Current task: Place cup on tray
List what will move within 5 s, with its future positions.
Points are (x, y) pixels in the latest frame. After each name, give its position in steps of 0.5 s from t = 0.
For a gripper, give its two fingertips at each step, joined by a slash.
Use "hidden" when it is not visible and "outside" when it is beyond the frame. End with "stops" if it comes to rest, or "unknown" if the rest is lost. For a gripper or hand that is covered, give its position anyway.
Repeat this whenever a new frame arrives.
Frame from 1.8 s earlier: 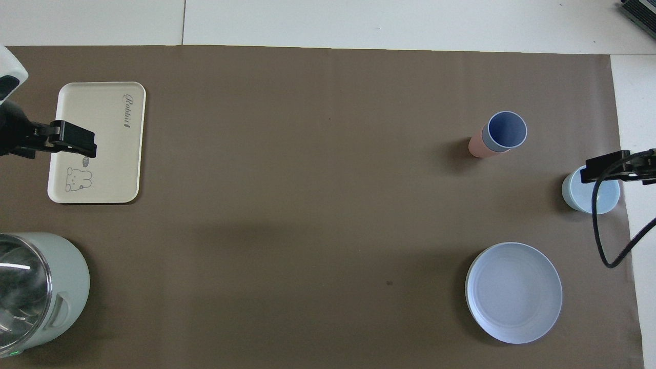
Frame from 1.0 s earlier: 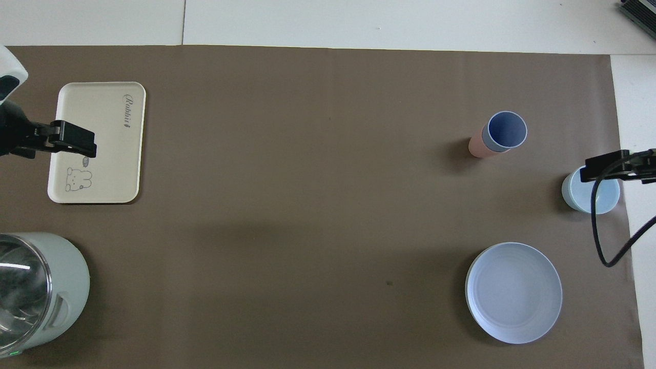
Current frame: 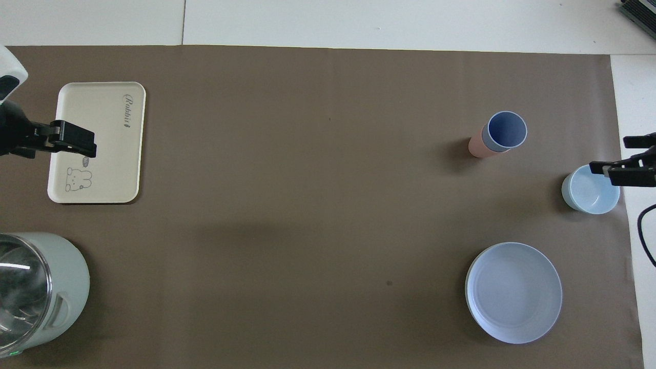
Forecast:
blue ribbed cup: (499, 134) (499, 134) (499, 134) (498, 132) (496, 134) (495, 134) (494, 133) (489, 123) (476, 103) (447, 101) (414, 118)
pink cup: (491, 139) (491, 139) (491, 139) (490, 138) (488, 139) (487, 139) (486, 138) (483, 130) (473, 117) (450, 123) (423, 142)
robot's left gripper: (90, 150)/(33, 152) (90, 150)/(33, 152) (90, 150)/(33, 152) (90, 150)/(33, 152) (90, 150)/(33, 152) (90, 150)/(33, 152) (90, 150)/(33, 152) (91, 152)/(34, 154) (91, 156)/(34, 156) (106, 142)/(57, 148) (218, 78)/(188, 104)
robot's right gripper: (625, 142)/(594, 166) (574, 130)/(555, 155) (533, 131)/(515, 157) (513, 125)/(495, 152) (506, 127)/(488, 154) (500, 126)/(481, 154) (493, 125)/(476, 149) (494, 114)/(474, 138) (481, 103)/(459, 125) (462, 103)/(433, 122) (435, 121)/(402, 142)

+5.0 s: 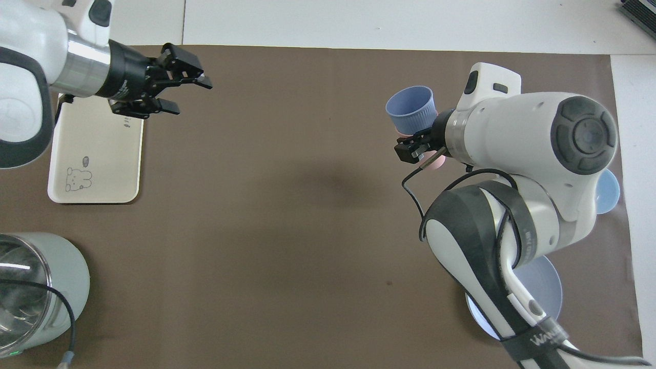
blue ribbed cup: (415, 117) (386, 133) (367, 143) (368, 142) (368, 142) (368, 141) (368, 136) (350, 111) (238, 64) (126, 64) (48, 74)
pink cup: (424, 141) (399, 155) (382, 165) (382, 164) (382, 164) (382, 164) (382, 162) (381, 159) (383, 152) (444, 114) (489, 87)
robot's left gripper: (210, 81)/(180, 106) (277, 53)/(258, 79) (311, 89)/(294, 106) (339, 114)/(321, 130) (350, 133)/(331, 148) (357, 142)/(341, 154) (350, 143)/(347, 145) (326, 114)/(324, 116) (214, 68)/(212, 70) (77, 52)/(74, 54) (9, 75)/(6, 76)
robot's right gripper: (436, 120)/(404, 141) (402, 137)/(371, 160) (395, 141)/(364, 166) (395, 141)/(364, 166) (395, 141)/(364, 165) (395, 141)/(364, 166) (395, 141)/(364, 165) (396, 139)/(366, 163) (399, 136)/(368, 160) (450, 94)/(417, 116) (509, 67)/(482, 91)

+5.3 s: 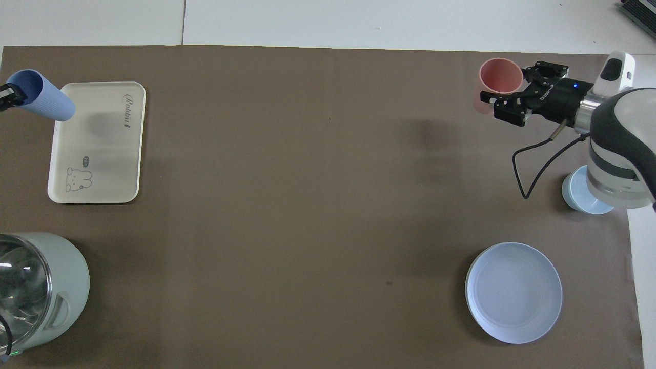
blue ribbed cup: (41, 95) (62, 109) (66, 113) stops
pink cup: (498, 84) (507, 103) (498, 111) (494, 117) stops
robot's left gripper: (16, 97)/(13, 98) (40, 111)/(38, 113) (50, 107)/(37, 113) (72, 86)/(39, 96) (100, 117)/(60, 121) (89, 131)/(33, 134) (85, 134)/(29, 138) (86, 139)/(31, 143) (96, 165)/(41, 167) (83, 170)/(25, 173) (81, 164)/(22, 166)
robot's right gripper: (506, 71)/(483, 94) (517, 91)/(496, 113) (510, 100)/(490, 121) (502, 106)/(483, 128) (506, 107)/(483, 133) (518, 94)/(492, 121) (521, 83)/(491, 109) (540, 81)/(506, 106) (570, 102)/(528, 125) (606, 129)/(555, 143) (633, 178)/(576, 176)

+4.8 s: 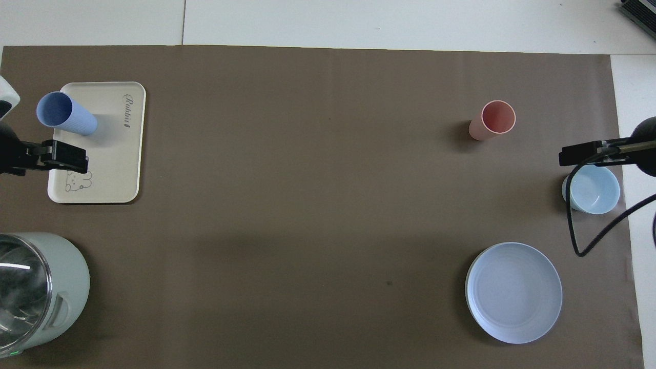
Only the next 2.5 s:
robot's right gripper: (621, 158)/(566, 160) (637, 190)/(578, 183) outside/(599, 184) (651, 192)/(594, 186) (648, 191)/(591, 186) (636, 189)/(578, 186)

